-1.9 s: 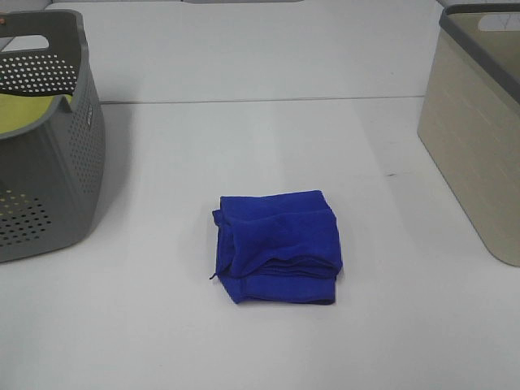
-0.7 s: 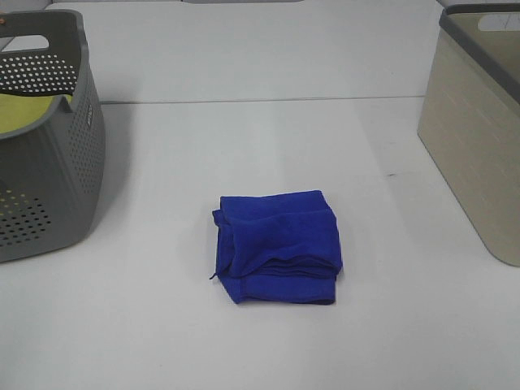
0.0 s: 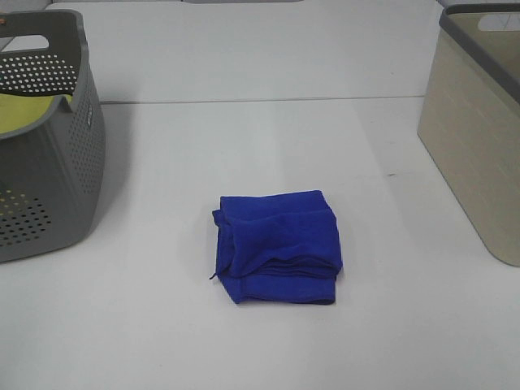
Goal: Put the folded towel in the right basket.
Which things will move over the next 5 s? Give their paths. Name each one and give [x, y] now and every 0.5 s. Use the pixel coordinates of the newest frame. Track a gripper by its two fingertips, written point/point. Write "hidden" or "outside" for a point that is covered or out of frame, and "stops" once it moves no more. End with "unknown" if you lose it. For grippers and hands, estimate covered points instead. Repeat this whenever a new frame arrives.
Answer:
black robot gripper: outside outside outside outside outside outside outside [332, 61]/[372, 103] [321, 133]/[364, 164] [309, 205]/[357, 224] [278, 234]/[330, 248]

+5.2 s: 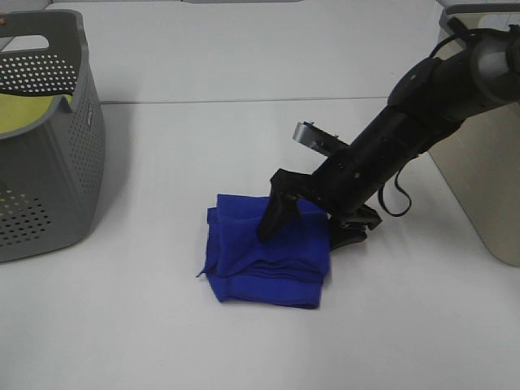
folded blue towel: [267, 250] [215, 252] [221, 242] [263, 139] [315, 42] [416, 4] [483, 12] hidden hidden hidden hidden
black robot gripper: [261, 237]/[315, 250] [246, 265]/[258, 272] [258, 256]/[266, 260] [296, 140]/[302, 145] [328, 39]/[334, 45] outside outside outside outside outside outside

